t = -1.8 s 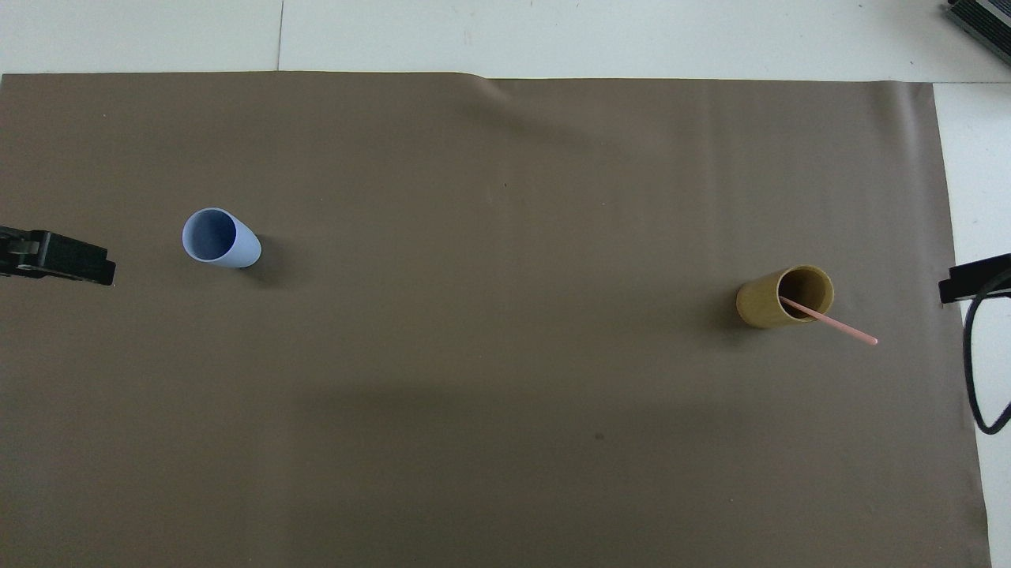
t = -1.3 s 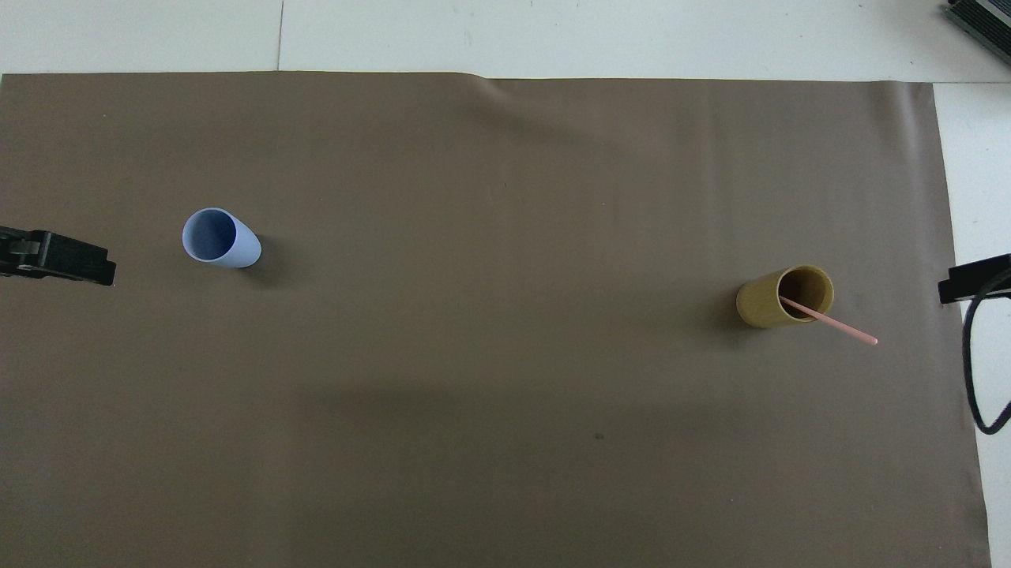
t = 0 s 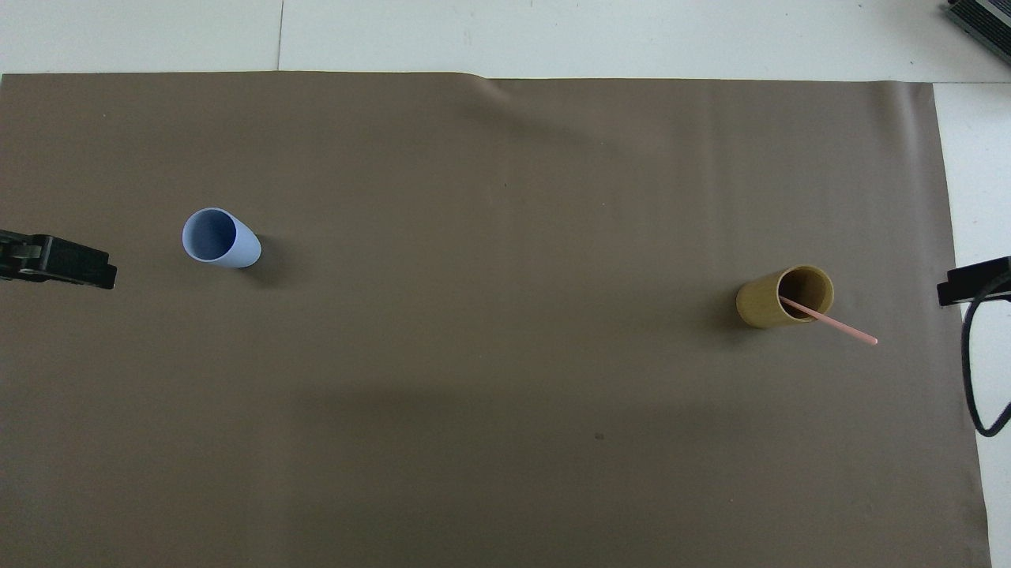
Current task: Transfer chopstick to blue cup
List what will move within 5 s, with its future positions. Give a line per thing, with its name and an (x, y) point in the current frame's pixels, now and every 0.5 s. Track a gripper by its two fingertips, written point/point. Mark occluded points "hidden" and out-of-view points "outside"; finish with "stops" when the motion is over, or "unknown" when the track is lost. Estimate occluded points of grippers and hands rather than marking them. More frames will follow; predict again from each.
blue cup: (221, 238) (221, 238) (221, 238) (221, 238) (221, 238) (221, 238) (221, 238) (221, 238) (223, 230) (223, 230) (275, 233)
left gripper: (115, 278)/(107, 262) (115, 278)/(108, 262) (117, 279)/(111, 263) (117, 274)/(109, 258) (111, 244)/(103, 231) (147, 226)/(142, 214) (188, 225)/(186, 214) (208, 226)/(202, 219) (210, 226)/(201, 226) (212, 226)/(202, 226) (268, 228)/(259, 228)
right gripper: (938, 295)/(948, 279) (938, 295)/(948, 279) (938, 295)/(947, 280) (929, 301)/(938, 290) (871, 306)/(879, 296) (855, 317)/(860, 299) (852, 332)/(858, 311) (850, 339)/(857, 319) (850, 334)/(853, 328) (850, 334)/(853, 328) (881, 332)/(884, 326)

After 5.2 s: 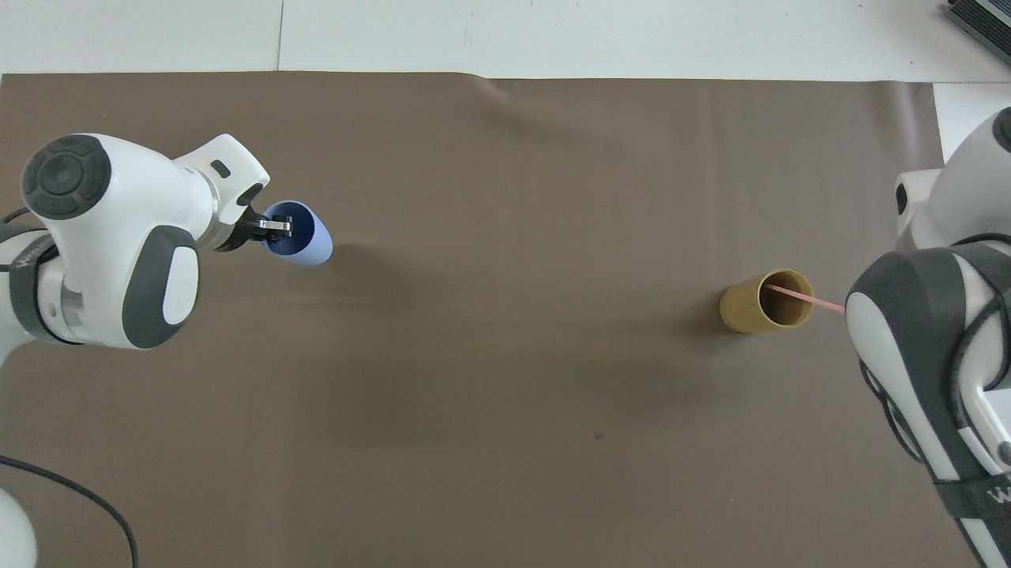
blue cup: (297, 234) (487, 305) (496, 322) stops
pink chopstick: (831, 306) (884, 339) (843, 317) (756, 328) (665, 350) (569, 354) (525, 345) (522, 337) stops
left gripper: (292, 229)/(283, 229) (499, 304)/(489, 304) (511, 321)/(501, 320) (510, 322)/(498, 320) (436, 301)/(429, 294) (296, 268)/(295, 255) (204, 248)/(204, 234) (191, 247)/(191, 233) (169, 244)/(166, 229) (143, 240)/(137, 224) (144, 240)/(137, 224)
right gripper: (894, 331)/(897, 325) (954, 367)/(957, 361) (911, 347)/(915, 341) (814, 358)/(817, 352) (715, 382)/(718, 376) (603, 383)/(607, 377) (550, 365)/(554, 359) (550, 346)/(554, 335) (558, 341)/(561, 320) (600, 311)/(605, 291) (713, 273)/(717, 256)

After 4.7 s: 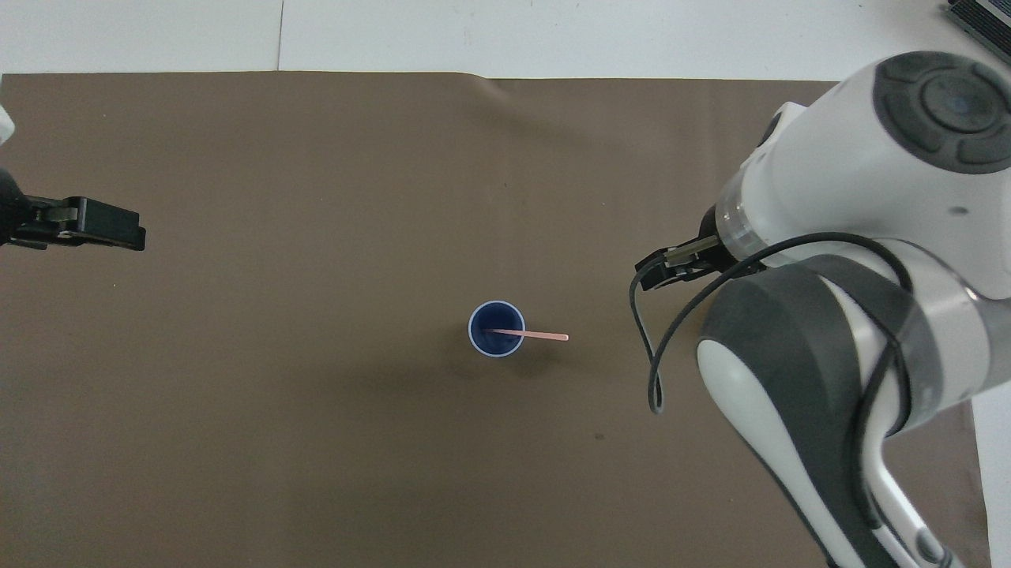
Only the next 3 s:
left gripper: (144, 240)/(137, 224) (144, 240)/(137, 224) (144, 240)/(137, 224) (144, 240)/(138, 225) (145, 241)/(139, 226) (138, 258)/(132, 242) (130, 276)/(123, 260)
right gripper: (645, 281)/(648, 263) (750, 268)/(754, 252) (845, 265)/(853, 249) (912, 272)/(927, 254) (948, 271)/(967, 251) (937, 271)/(953, 253) (925, 271)/(939, 256)

